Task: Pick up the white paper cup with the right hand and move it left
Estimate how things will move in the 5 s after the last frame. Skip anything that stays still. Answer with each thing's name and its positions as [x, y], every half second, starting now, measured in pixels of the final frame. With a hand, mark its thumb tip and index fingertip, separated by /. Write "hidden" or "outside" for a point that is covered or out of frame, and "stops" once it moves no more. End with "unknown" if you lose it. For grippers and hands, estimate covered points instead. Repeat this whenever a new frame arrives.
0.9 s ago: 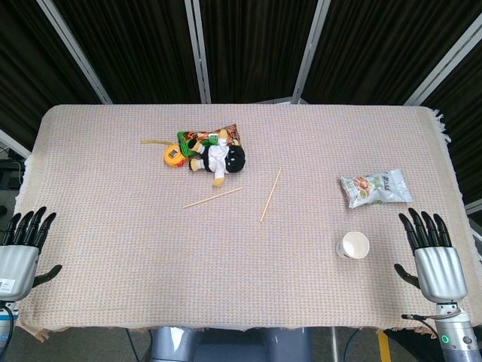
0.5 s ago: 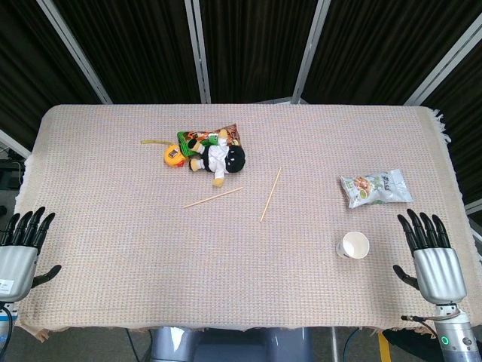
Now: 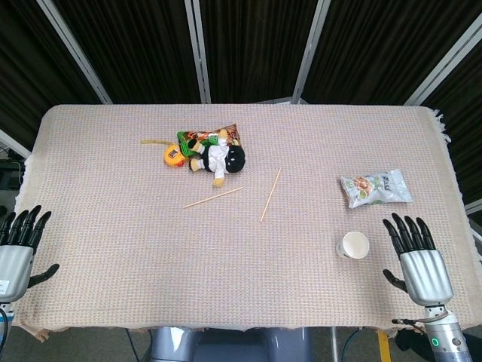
white paper cup: [352, 246] [352, 246] [352, 245] [345, 245] [329, 242] [327, 232] [332, 228] [332, 228] [330, 230] [318, 234] [314, 233]
right robot hand: [384, 271]/[383, 220] [355, 264]/[349, 218] [353, 260]/[347, 223] [345, 256]/[342, 227] [330, 252]/[329, 228] [333, 244]/[331, 210] [336, 243]/[331, 208] [330, 242]/[323, 215] [325, 241]/[321, 218] [311, 245]/[313, 223] [308, 241]/[314, 216]

